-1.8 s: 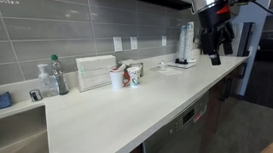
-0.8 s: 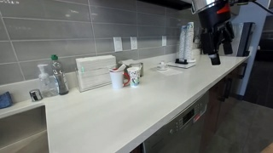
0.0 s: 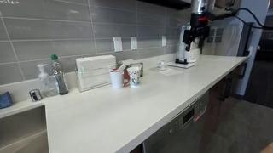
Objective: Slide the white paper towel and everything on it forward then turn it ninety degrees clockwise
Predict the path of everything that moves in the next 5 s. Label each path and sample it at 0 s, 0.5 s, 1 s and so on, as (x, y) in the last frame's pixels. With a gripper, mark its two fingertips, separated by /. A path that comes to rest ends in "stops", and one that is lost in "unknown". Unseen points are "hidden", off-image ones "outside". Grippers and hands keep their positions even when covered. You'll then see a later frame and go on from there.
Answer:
gripper: (200, 47)/(188, 51) (194, 53)/(184, 57) (194, 53)/(183, 57) (189, 54)/(179, 56) (185, 58)/(178, 60) (179, 62)/(176, 63) (175, 66)/(175, 66) (173, 67)/(173, 67) (173, 67)/(173, 67) (173, 69)/(173, 69) (173, 71)/(173, 71)

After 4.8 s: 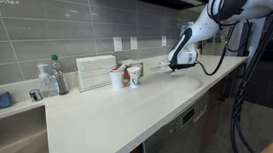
white paper towel: (167, 71) (167, 71) (169, 72) (170, 73) (172, 74) (173, 75) (173, 76) (172, 76) (172, 77) (170, 78) (168, 79)
small white cup: (163, 65) (163, 66) (164, 66) (167, 67) (169, 68) (172, 69) (173, 70) (174, 70) (174, 71) (173, 72) (172, 73)
white saucer: (163, 68) (163, 68) (164, 69) (167, 70) (169, 71) (172, 72) (173, 73) (173, 73) (174, 74) (173, 75) (171, 76)
gripper: (173, 71)/(173, 71) (174, 71)/(174, 71) (175, 71)/(175, 71) (176, 72)/(176, 72) (180, 74)/(180, 74) (180, 76)/(180, 76) (174, 77)/(174, 77) (174, 77)/(174, 77) (174, 78)/(174, 78) (173, 79)/(173, 79) (170, 81)/(170, 81)

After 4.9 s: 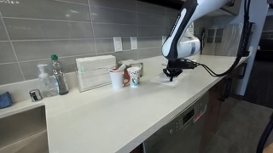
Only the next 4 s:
gripper: (171, 81)/(170, 81) (167, 83)/(167, 83) (165, 84)/(164, 84) (168, 76)/(168, 76) (181, 64)/(176, 65) (191, 58)/(180, 60) (191, 59)/(180, 62) (187, 54)/(173, 57) (196, 43)/(180, 46)

